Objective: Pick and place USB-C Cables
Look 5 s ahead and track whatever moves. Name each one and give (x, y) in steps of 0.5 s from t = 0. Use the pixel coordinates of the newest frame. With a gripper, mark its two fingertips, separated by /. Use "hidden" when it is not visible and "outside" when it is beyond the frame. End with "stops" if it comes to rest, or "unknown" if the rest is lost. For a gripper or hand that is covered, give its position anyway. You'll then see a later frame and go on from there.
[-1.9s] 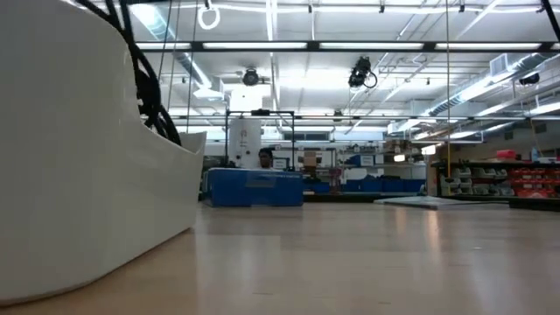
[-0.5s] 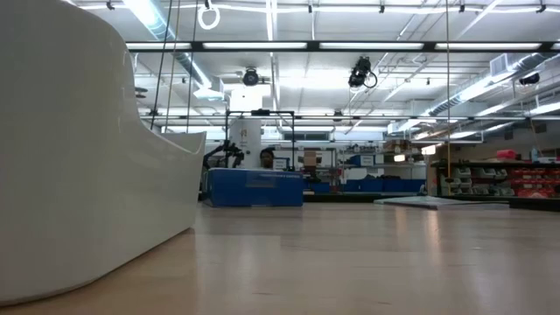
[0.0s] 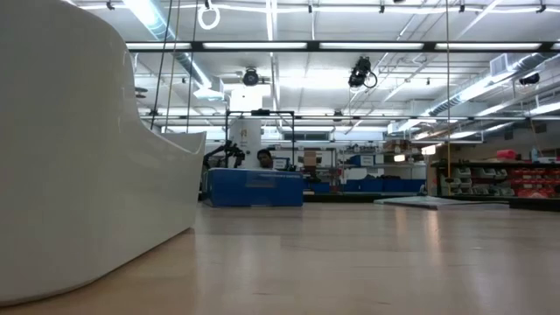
right gripper: outside (379, 13)/(388, 0) (397, 53)/(405, 38) (403, 68)/(412, 54) (409, 83)/(419, 70) (411, 91)/(421, 78) (410, 93)/(420, 78) (414, 82)/(425, 66) (428, 50)/(440, 36) (439, 27)/(451, 18) (437, 26)/(449, 18)

